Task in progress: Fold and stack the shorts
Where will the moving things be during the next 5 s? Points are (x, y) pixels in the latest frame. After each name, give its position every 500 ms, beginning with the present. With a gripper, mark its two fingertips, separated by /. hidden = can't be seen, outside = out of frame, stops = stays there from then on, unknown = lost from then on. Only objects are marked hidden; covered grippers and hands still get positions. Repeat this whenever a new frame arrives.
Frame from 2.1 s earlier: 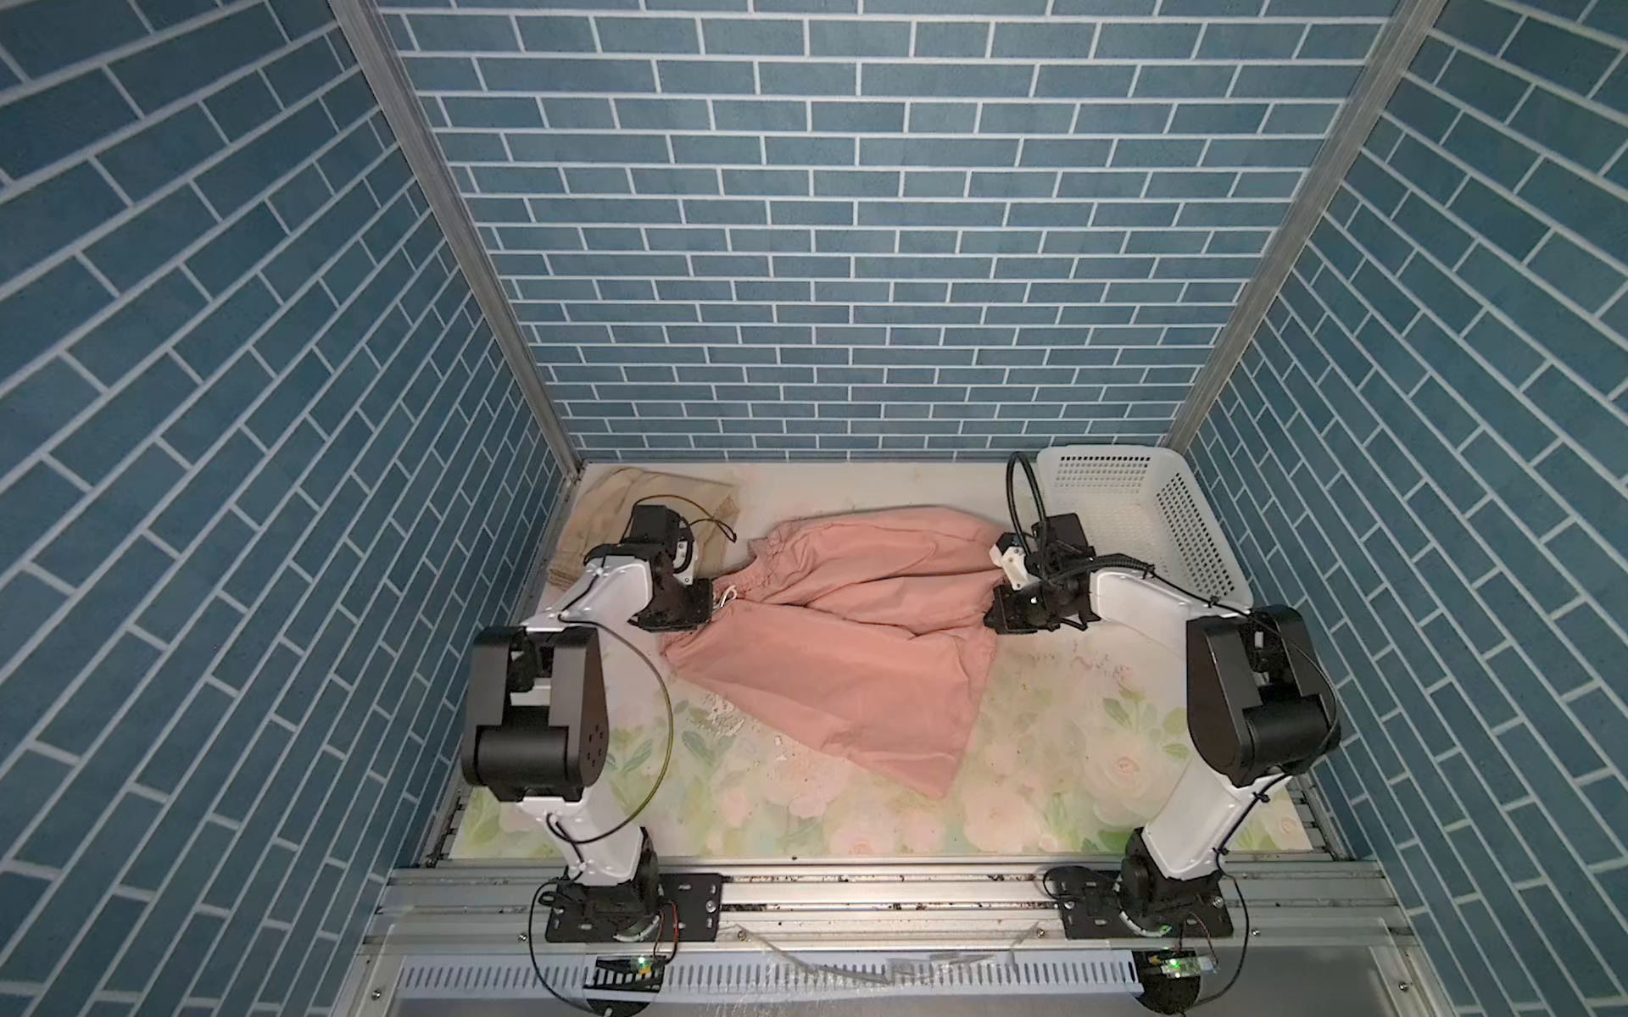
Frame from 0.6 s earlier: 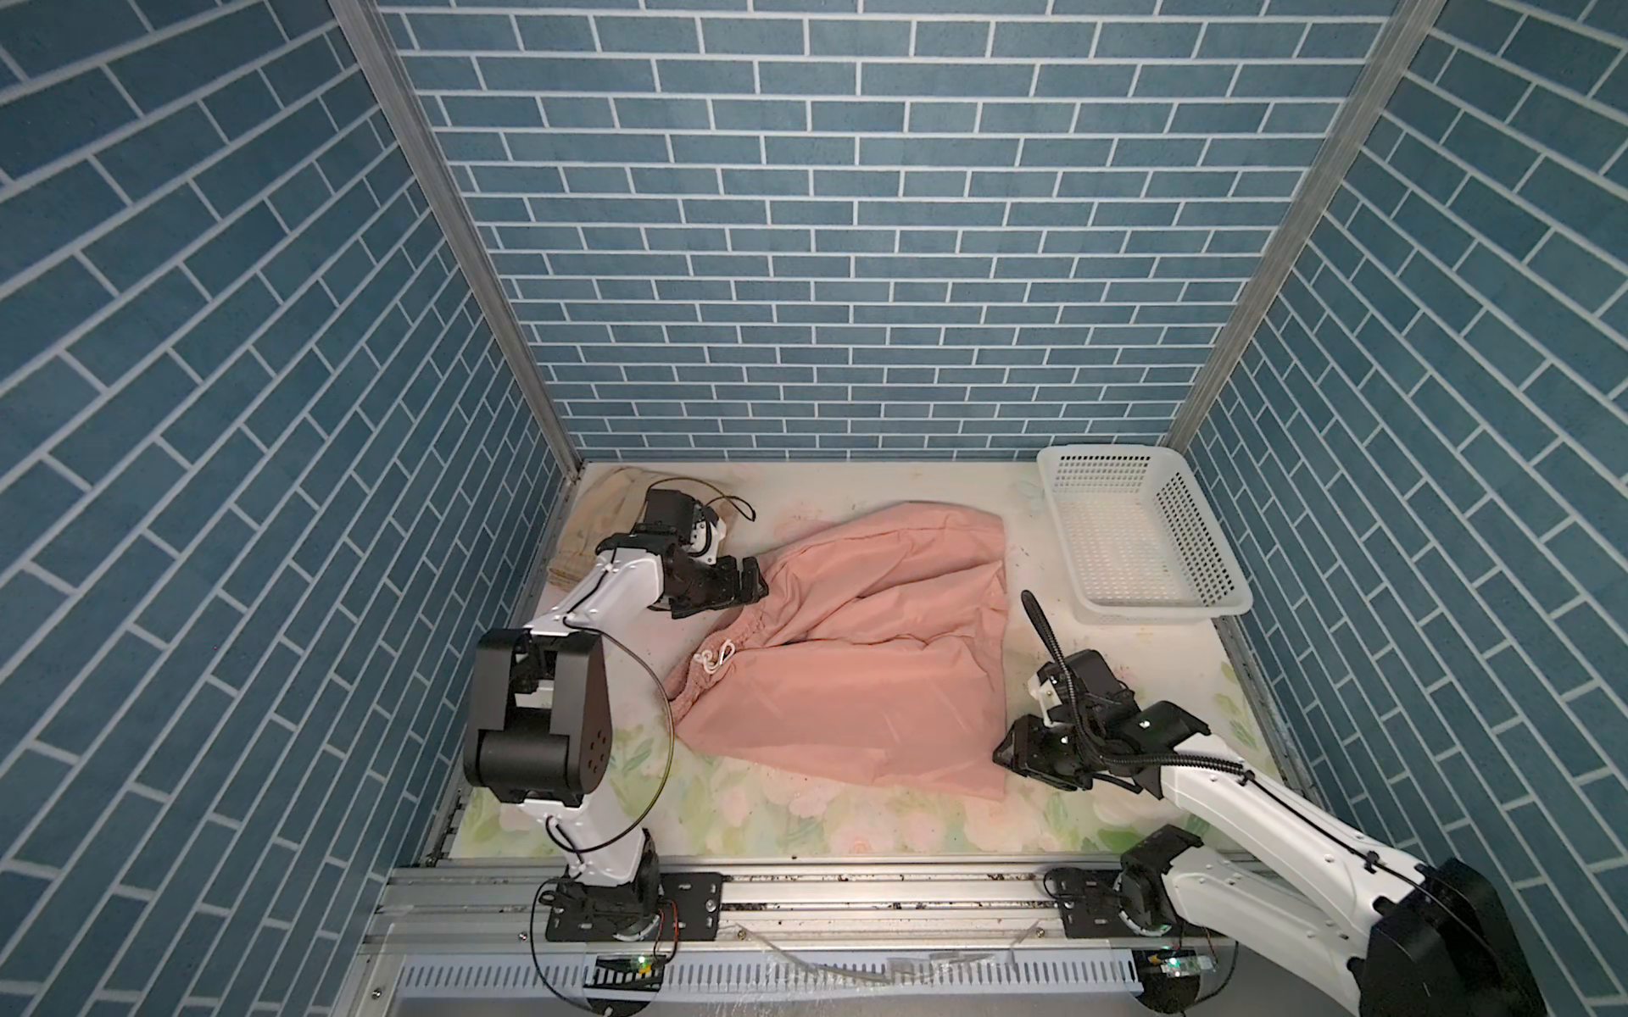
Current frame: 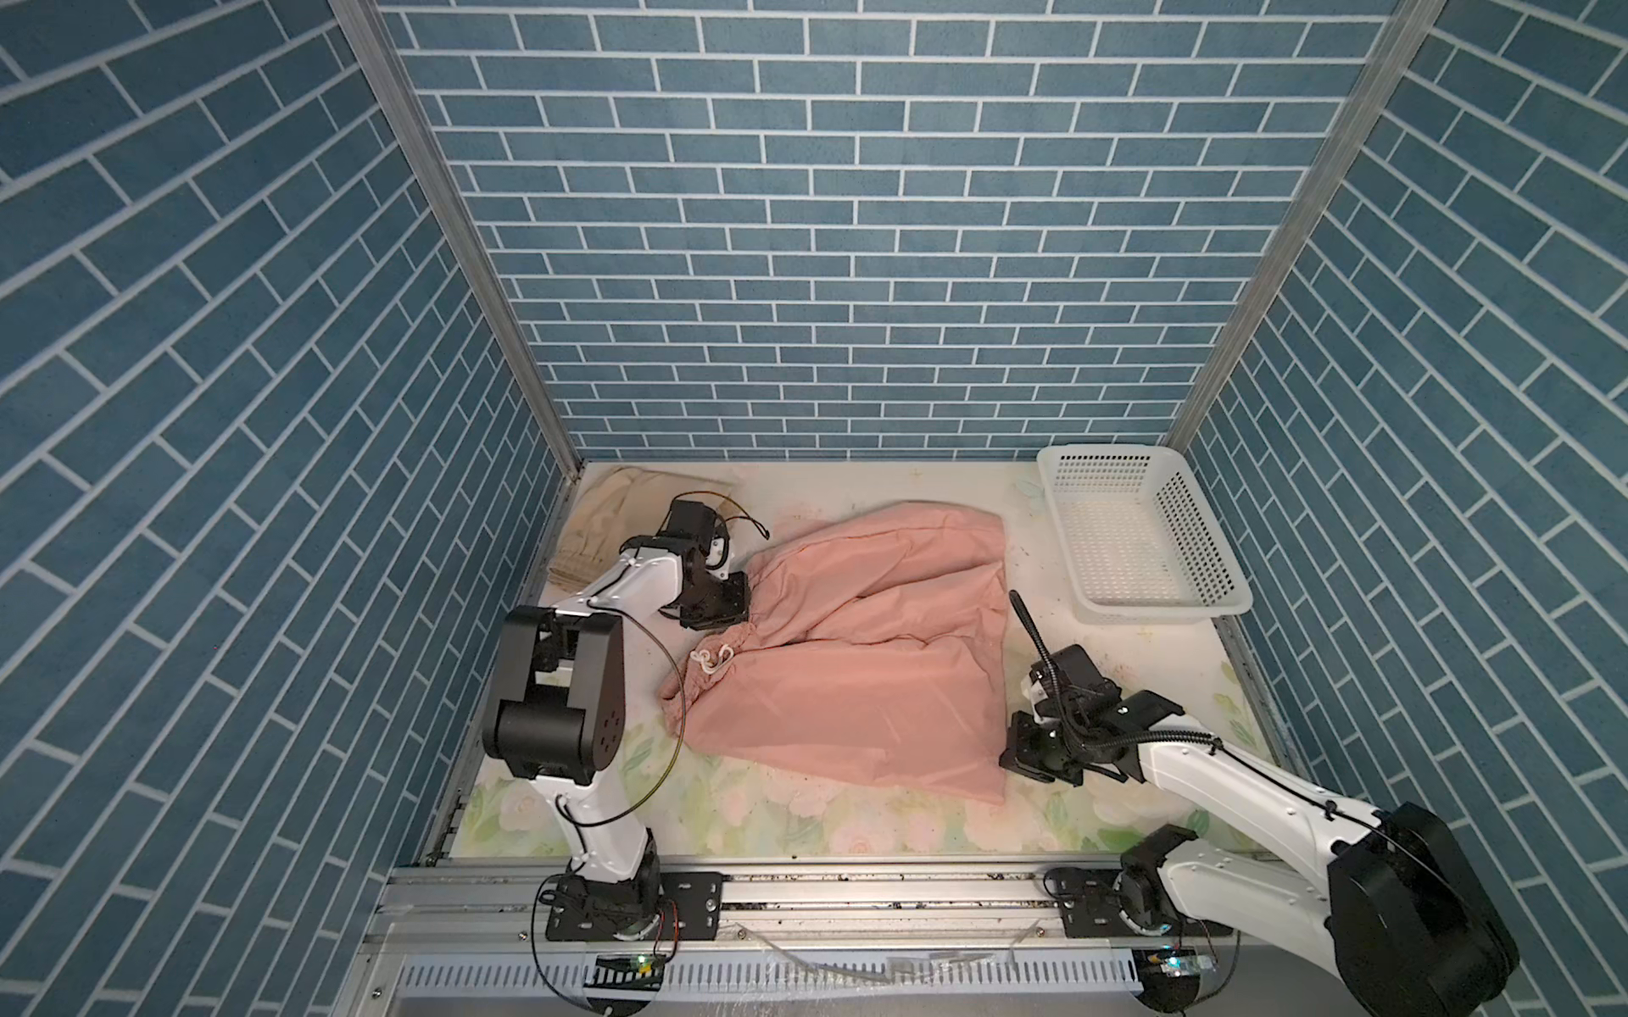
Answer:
robot's left gripper: (741, 618)/(747, 616) (700, 565)/(737, 560) (709, 585)/(742, 576) (731, 575)/(733, 575) (695, 521)/(737, 521) (661, 570)/(724, 559) (669, 675)/(727, 650) (669, 684)/(726, 658) (667, 694)/(718, 670) (633, 707)/(687, 666) (661, 726)/(705, 685)
robot's right gripper: (1002, 762)/(1003, 763) (1033, 755)/(1034, 756) (1032, 758)/(1033, 759) (1031, 755)/(1032, 755) (1033, 757)/(1038, 759) (1013, 639)/(1041, 644) (983, 580)/(1005, 582) (982, 574)/(983, 574) (1013, 622)/(1029, 626) (1043, 663)/(1075, 671) (1024, 764)/(1055, 779)

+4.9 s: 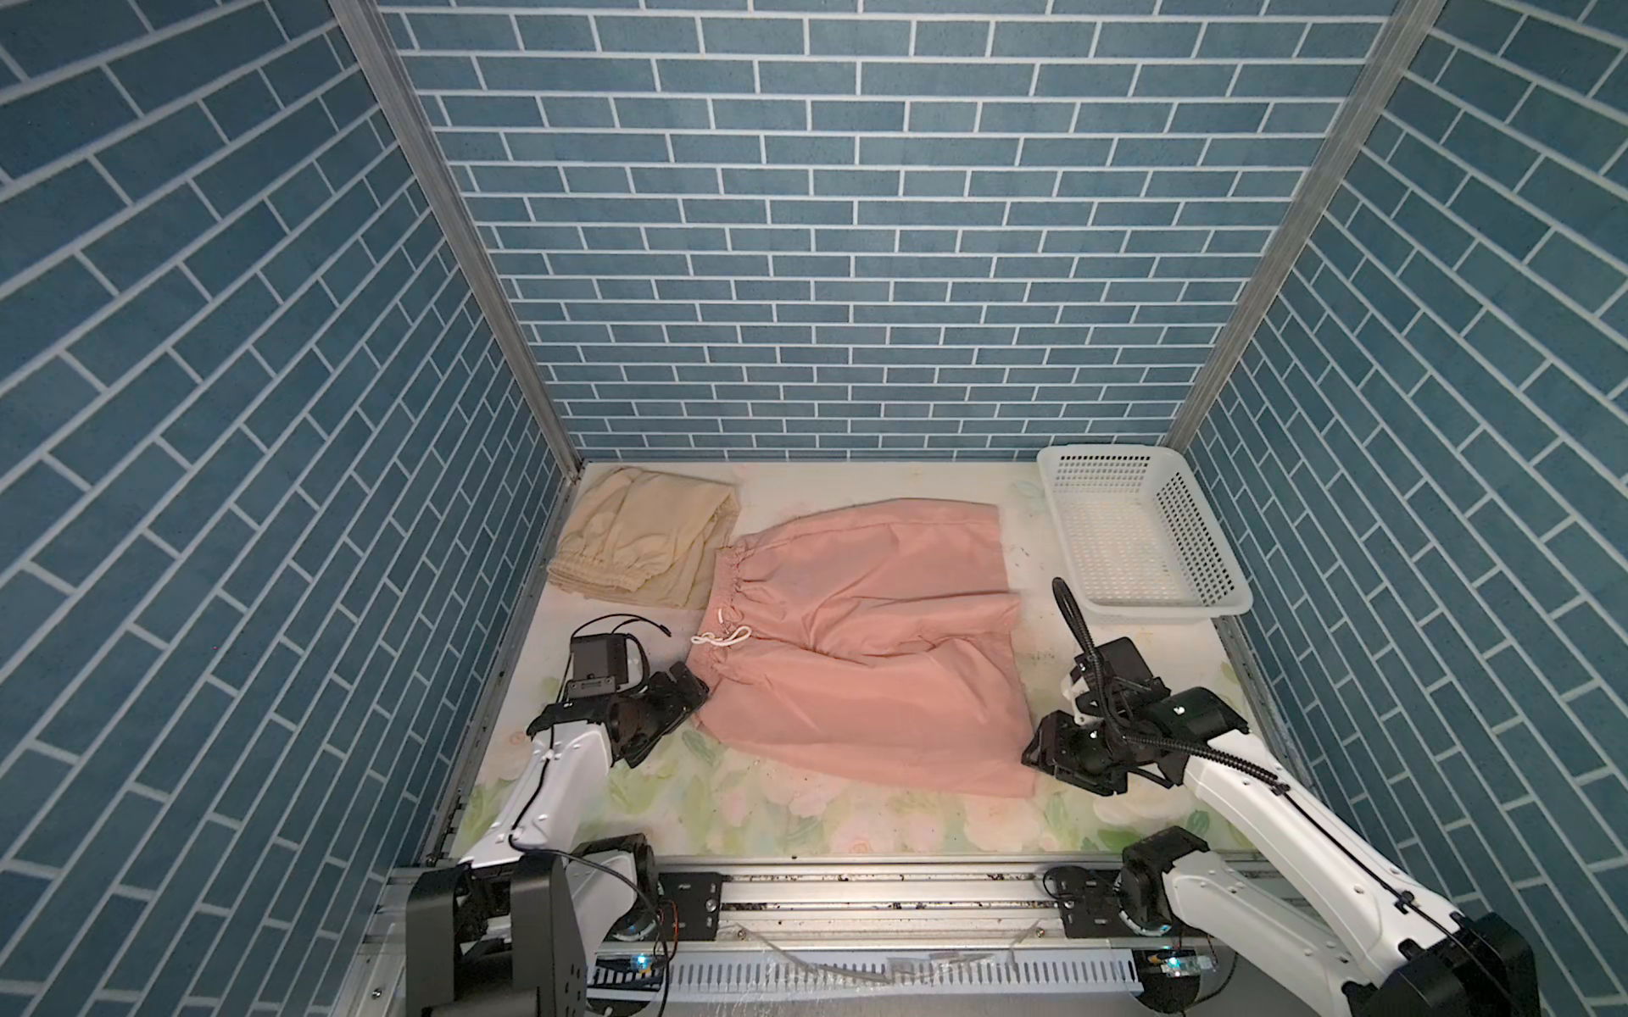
pink shorts: (865, 646) (865, 646) (866, 644) (867, 641) (875, 631) (878, 641) (879, 669) (880, 681) (880, 681) (883, 676) (891, 661)
robot's left gripper: (661, 731)/(706, 688) (655, 700)/(700, 667) (668, 695)/(702, 677) (694, 695)/(696, 694) (700, 658)/(702, 658) (702, 698)/(705, 697) (706, 780)/(732, 763) (695, 794)/(725, 777) (701, 807)/(725, 790) (724, 795)/(744, 783) (755, 740)/(757, 739)
robot's right gripper: (1025, 759)/(1056, 773) (1010, 774)/(1040, 790) (1015, 774)/(1020, 777) (1027, 741)/(1028, 741) (1077, 686)/(1078, 687) (1100, 613)/(1101, 613) (1083, 697)/(1084, 697) (1067, 678)/(1068, 678) (1062, 671)/(1063, 671) (1065, 671)/(1066, 671) (1082, 661)/(1083, 661)

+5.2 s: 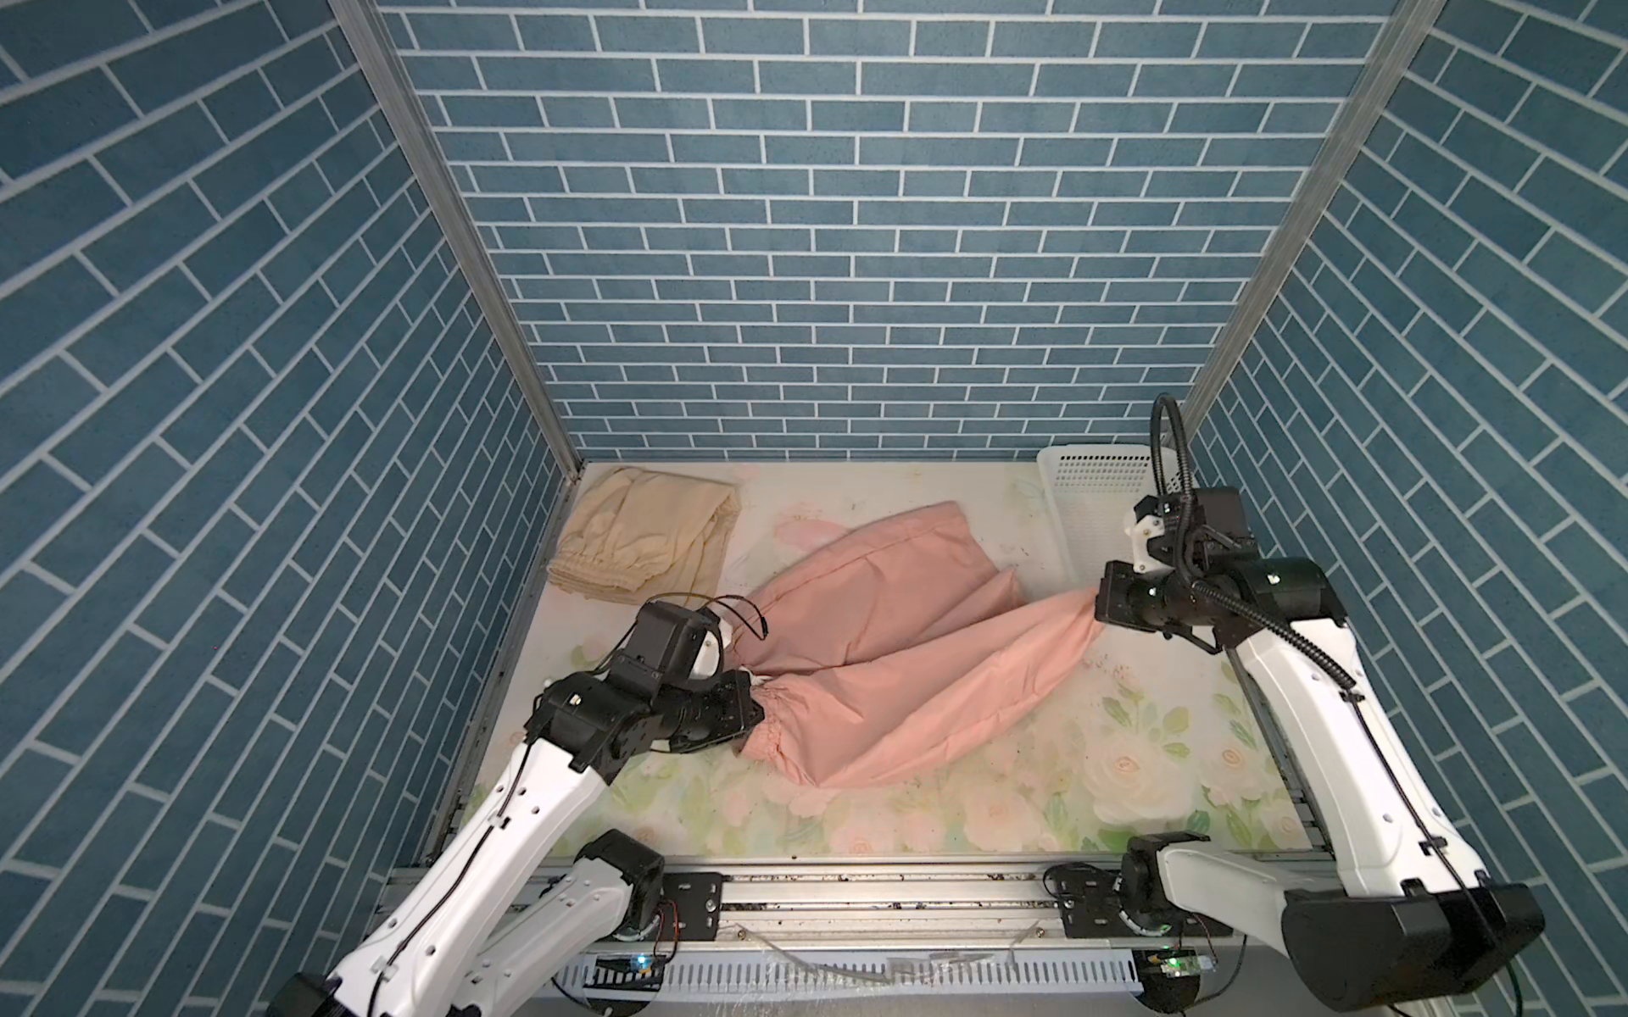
pink shorts: (895, 653) (890, 631) (890, 623) (886, 619) (878, 619) (872, 620) (872, 619) (872, 618) (871, 618) (866, 622) (861, 630)
robot's left gripper: (761, 714)/(762, 713) (728, 682)/(730, 681) (720, 663)/(722, 662) (709, 638)/(711, 637) (686, 636)/(707, 620) (639, 566)/(691, 535) (746, 634)/(795, 614) (733, 638)/(780, 617) (734, 638)/(781, 622) (719, 640)/(770, 627) (711, 638)/(763, 625)
robot's right gripper: (1101, 601)/(1102, 601) (1056, 512)/(1057, 512) (1020, 488)/(1021, 488) (991, 475)/(991, 475) (965, 480)/(965, 480) (959, 472)/(983, 476) (977, 571)/(1008, 573) (998, 637)/(1028, 653) (989, 619)/(1015, 638) (998, 632)/(999, 633) (1019, 652)/(1041, 667)

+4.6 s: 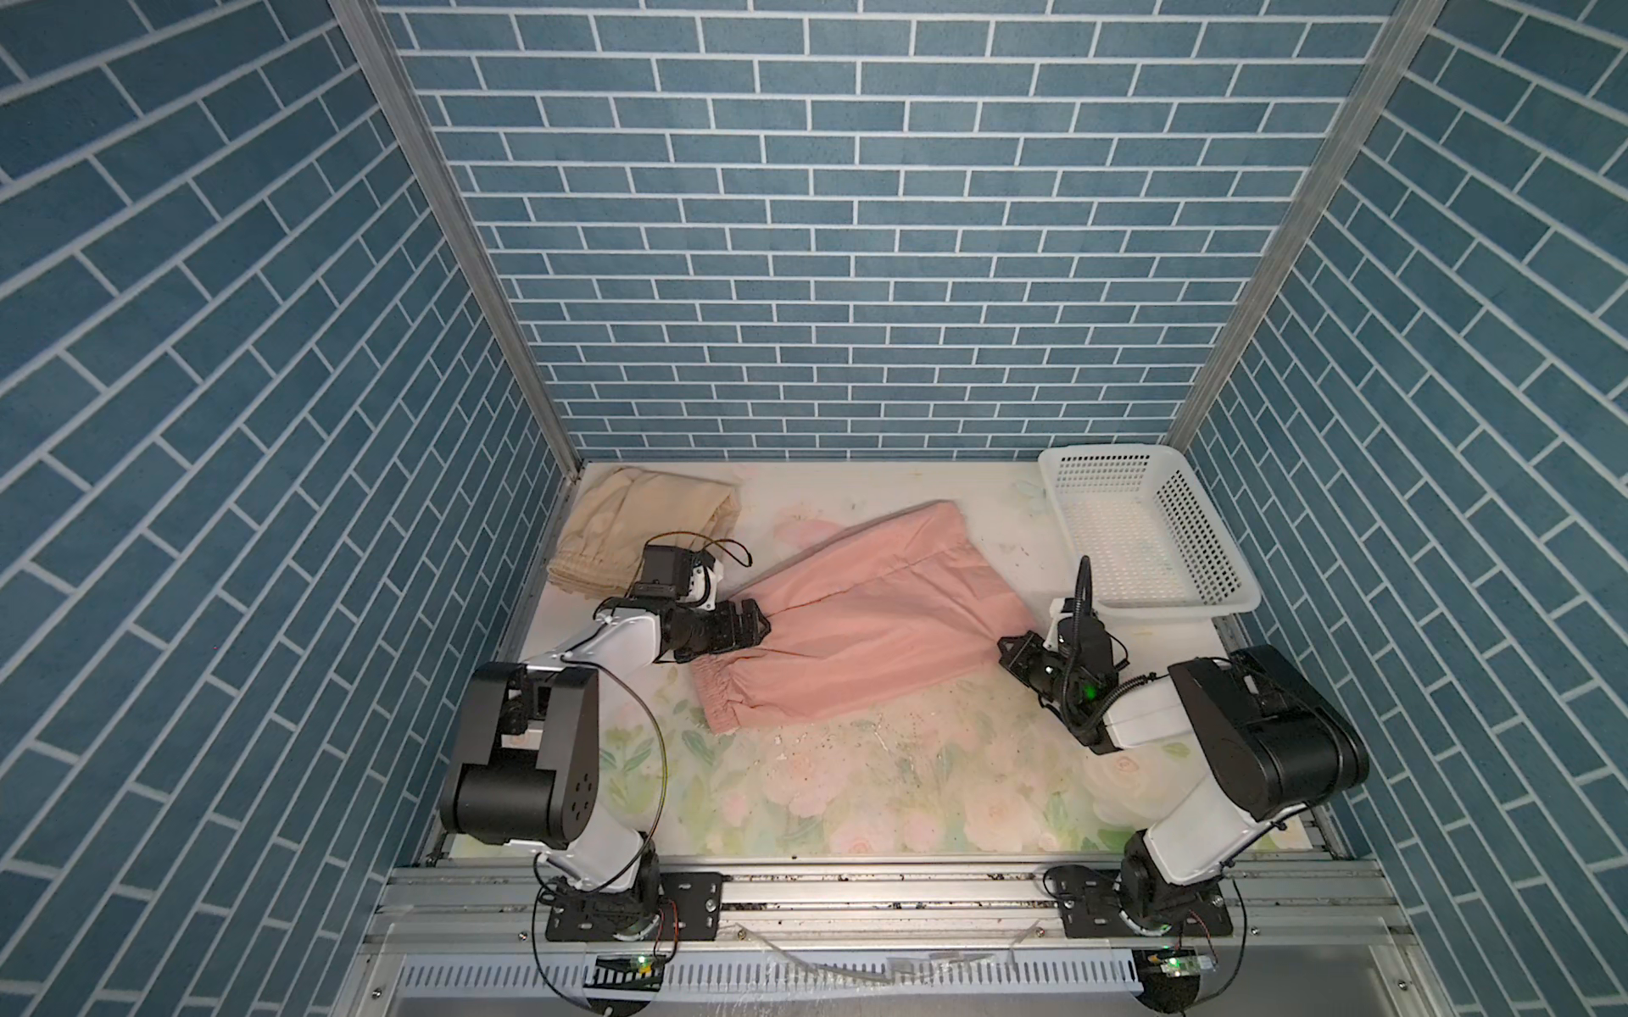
robot's left gripper: (716, 640)/(767, 628) (709, 639)/(762, 625) (642, 585)/(709, 570) (598, 659)/(667, 635) (576, 663)/(643, 633) (571, 674)/(632, 636) (578, 676)/(635, 635) (591, 678)/(644, 636) (599, 680)/(646, 633) (659, 696)/(680, 643) (676, 677)/(685, 626)
robot's right gripper: (1002, 642)/(1003, 643) (1042, 649)/(1068, 666) (929, 640)/(960, 626) (814, 675)/(835, 642) (761, 691)/(777, 648) (755, 728)/(758, 682) (717, 760)/(716, 713) (724, 723)/(726, 687) (723, 710)/(724, 709) (731, 679)/(731, 678) (729, 682)/(730, 681)

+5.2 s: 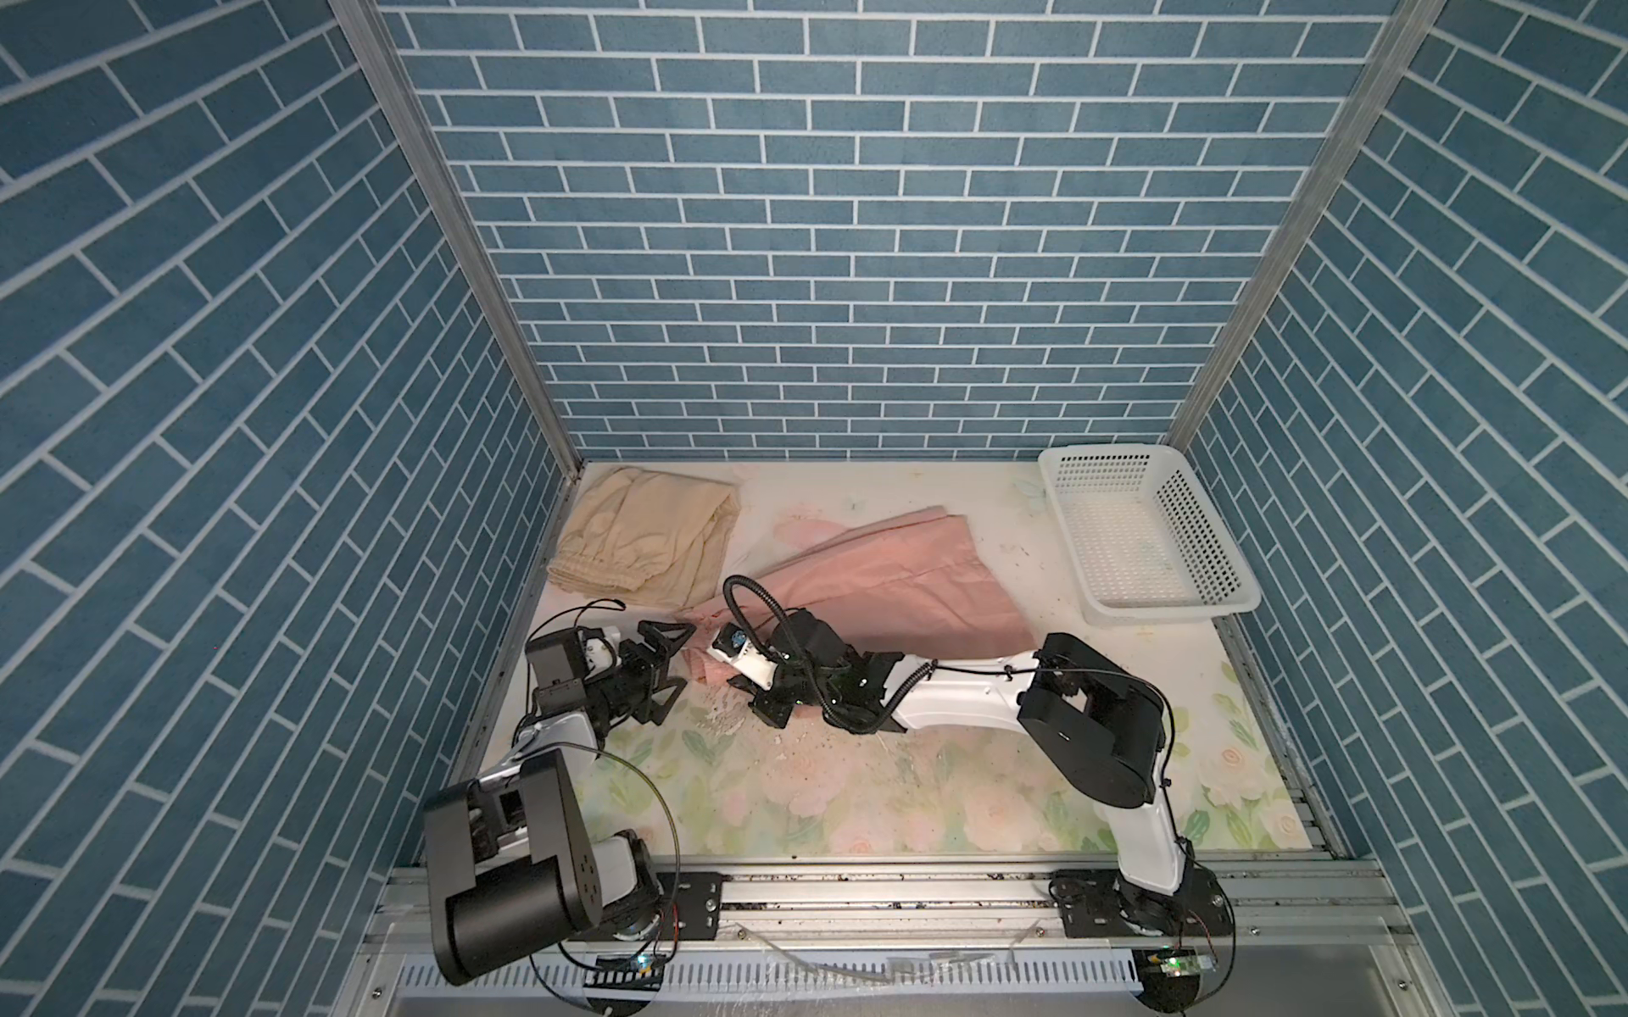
pink shorts: (860, 618) (860, 618) (824, 636) (819, 661) (807, 673) (795, 685) (786, 694) (786, 694) (788, 694) (799, 696) (815, 697)
robot's left gripper: (685, 679)/(694, 628) (721, 668)/(730, 642) (708, 629)/(712, 626) (675, 638)/(681, 635) (664, 620)/(670, 618) (670, 625)/(676, 623) (684, 636)/(691, 635) (677, 636)/(683, 634) (681, 641)/(688, 640) (746, 638)/(753, 638) (841, 664)/(848, 665)
robot's right gripper: (728, 683)/(729, 682) (727, 685)/(727, 684) (813, 633)/(826, 614) (788, 681)/(789, 681) (733, 700)/(733, 700) (716, 648)/(716, 647) (725, 651)/(725, 651) (738, 746)/(738, 745) (741, 780)/(741, 779) (900, 763)/(902, 762) (904, 767)/(908, 763)

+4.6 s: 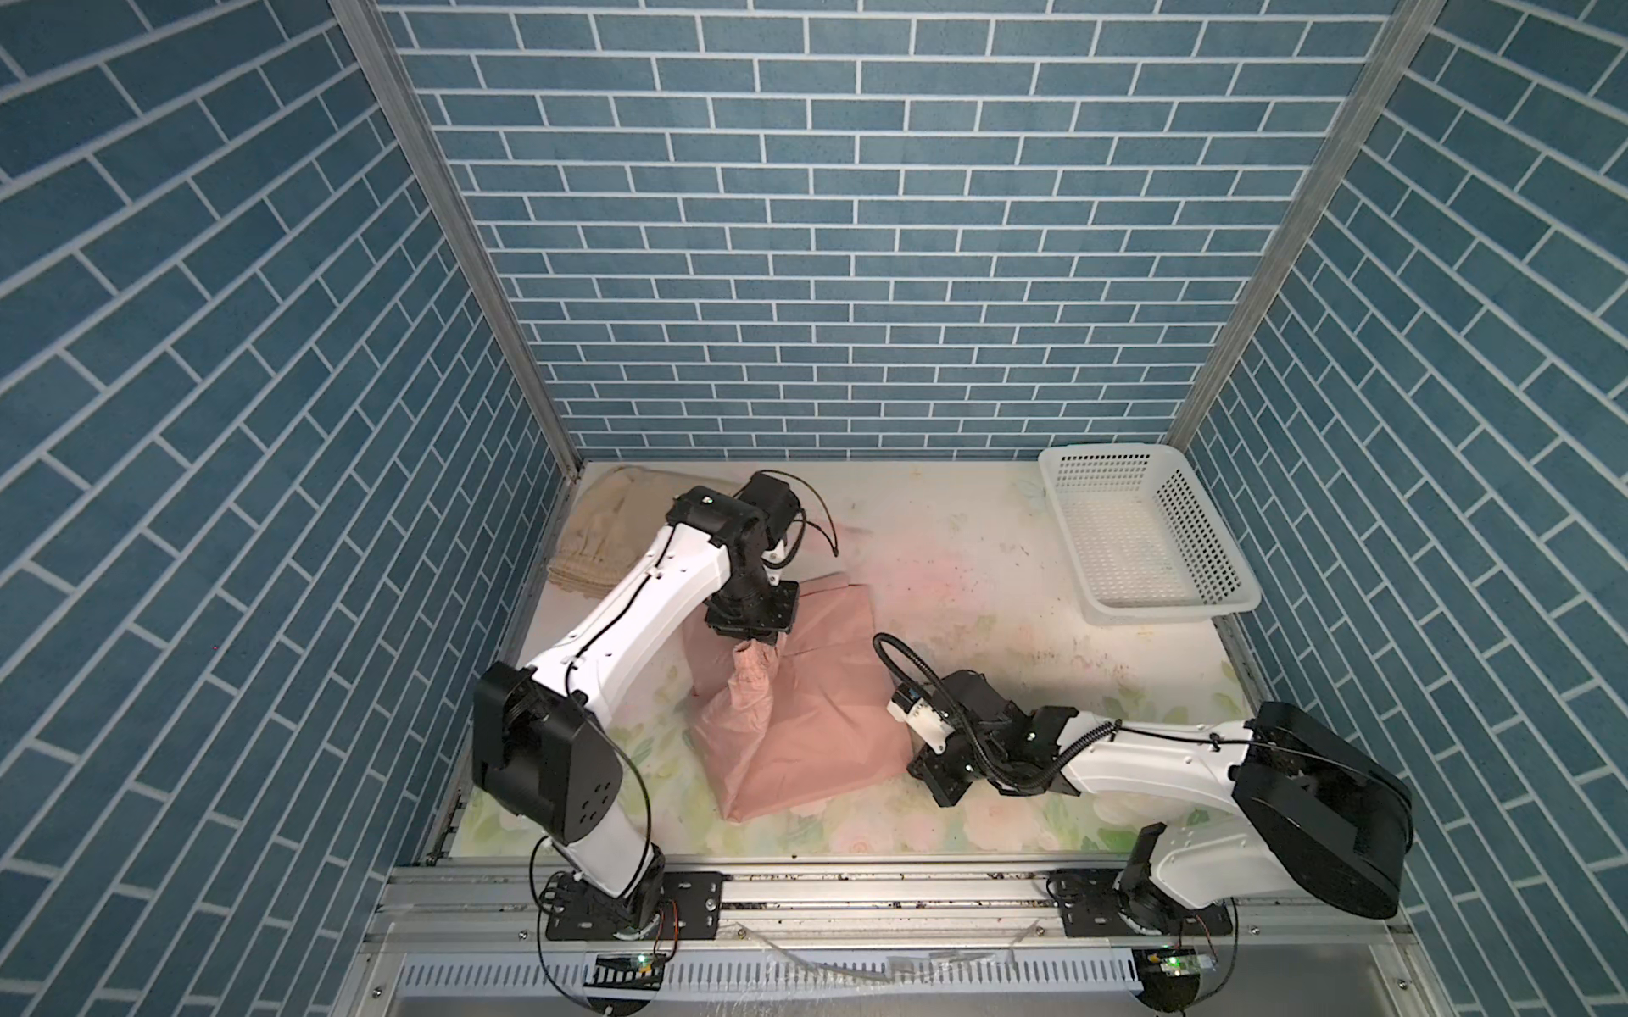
pink shorts: (801, 697) (818, 697) (824, 697) (824, 694) (824, 692) (827, 690) (837, 692) (839, 695) stops
robot's left gripper: (769, 641)/(775, 642) (849, 667)/(859, 669) (836, 568)/(905, 579) (724, 677)/(792, 672) (770, 739)/(778, 738) (818, 800)/(820, 800) (806, 793)/(808, 794) (784, 768)/(811, 768) (751, 732)/(800, 728) (747, 732)/(810, 727) (702, 719)/(772, 712)
robot's right gripper: (910, 773)/(911, 771) (905, 766)/(912, 759) (916, 734)/(938, 716) (874, 716)/(908, 704) (875, 718)/(908, 714) (887, 704)/(889, 704) (912, 743)/(917, 744) (902, 695)/(930, 689) (851, 638)/(862, 634) (880, 645)/(897, 640) (826, 664)/(841, 628)

